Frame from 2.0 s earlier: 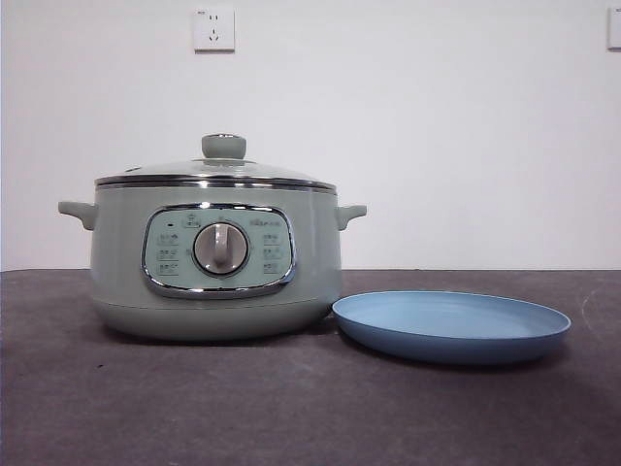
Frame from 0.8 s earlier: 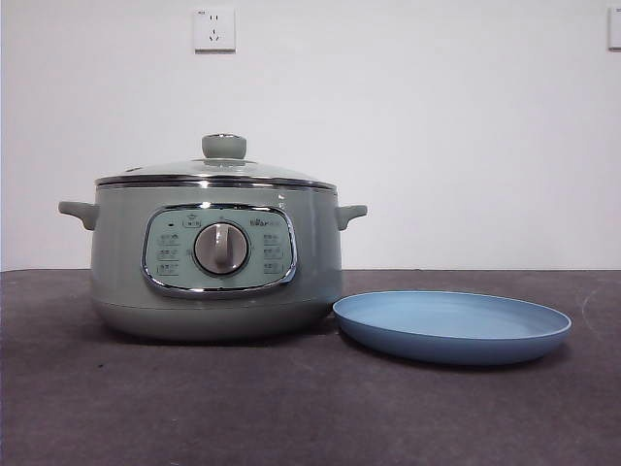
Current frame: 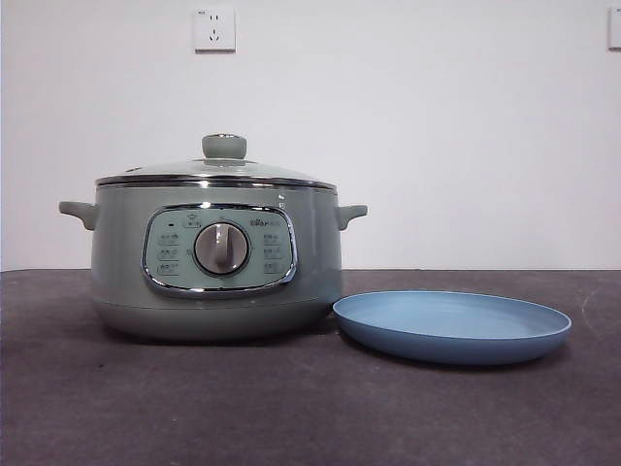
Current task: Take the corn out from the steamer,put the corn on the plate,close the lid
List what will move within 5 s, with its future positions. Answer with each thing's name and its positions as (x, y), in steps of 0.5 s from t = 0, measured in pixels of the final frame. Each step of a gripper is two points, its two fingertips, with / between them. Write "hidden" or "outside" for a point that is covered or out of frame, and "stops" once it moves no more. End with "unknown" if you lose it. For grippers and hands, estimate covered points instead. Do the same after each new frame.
glass lid with knob: (216, 170) (216, 170) (216, 170) (216, 170) (216, 170) (216, 170) (216, 166) (218, 99) (160, 5) hidden hidden
left gripper: outside outside (141, 64)/(198, 28) (197, 129)/(256, 118) (204, 157)/(266, 159) (219, 157)/(252, 157) (219, 153)/(252, 153) (220, 79)/(253, 79) outside outside outside
right gripper: outside outside outside outside outside outside outside outside outside (546, 0)/(587, 15) (445, 0)/(498, 27)

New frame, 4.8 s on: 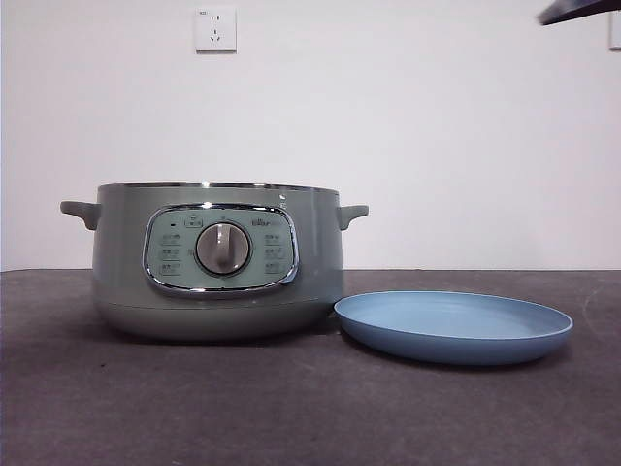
yellow corn cob: hidden hidden hidden hidden hidden hidden (272, 83) (362, 96) (471, 165) (466, 292) (452, 313)
right gripper: (490, 0)/(540, 20) (367, 0)/(426, 38) (255, 28)/(324, 71) (200, 133)/(272, 155) (198, 228)/(265, 235) (195, 250)/(250, 254) (220, 169)/(260, 167) (327, 108)/(364, 97) (432, 179)/(469, 164) (423, 296)/(459, 284) (406, 287)/(454, 282)

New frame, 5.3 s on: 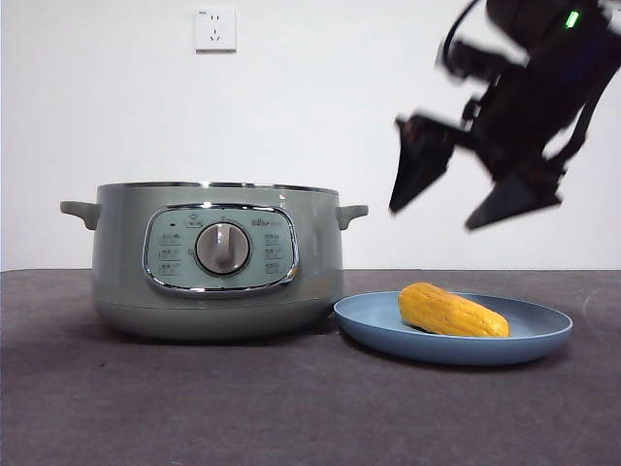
glass lid with knob: hidden (147, 20) (191, 98) (213, 149) (215, 165) (218, 167) stops
left gripper: outside outside (189, 75)/(225, 72) (214, 133)/(248, 131) (218, 153)/(251, 151) (220, 155)/(253, 154) (221, 158)/(254, 157) (212, 159)/(256, 158) (192, 122)/(248, 114) (140, 71)/(203, 47) (78, 32)/(139, 1)
right gripper: (392, 212)/(468, 227) (460, 60)/(543, 97) (510, 21)/(592, 68) (531, 12)/(613, 63) (533, 14)/(615, 64) (533, 14)/(615, 64) (534, 14)/(615, 64) (534, 14)/(615, 64) (534, 14)/(615, 64) (531, 8)/(608, 64) (541, 0)/(601, 67)

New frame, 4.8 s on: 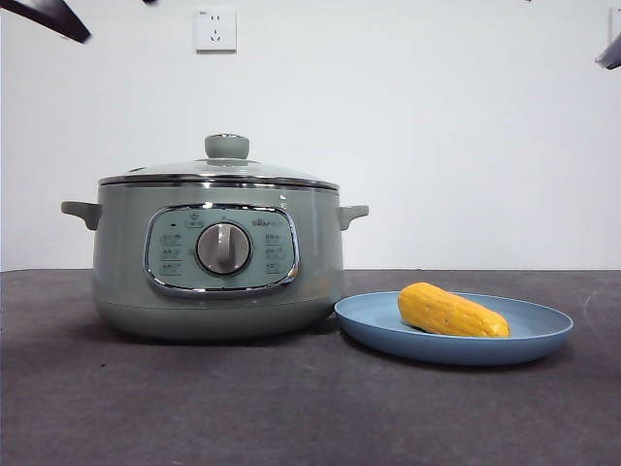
left gripper: (88, 39)/(152, 2) (65, 23)/(123, 0) outside outside outside outside outside outside outside outside outside
right gripper: (528, 0)/(599, 63) (557, 1)/(604, 71) (578, 28)/(593, 50) (582, 36)/(590, 44) stops

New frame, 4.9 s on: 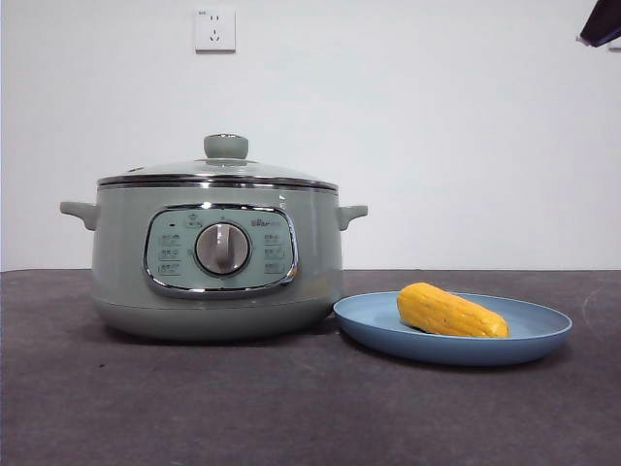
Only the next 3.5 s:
right gripper: (582, 36)/(590, 44) (596, 7)/(604, 14) outside outside outside outside outside outside

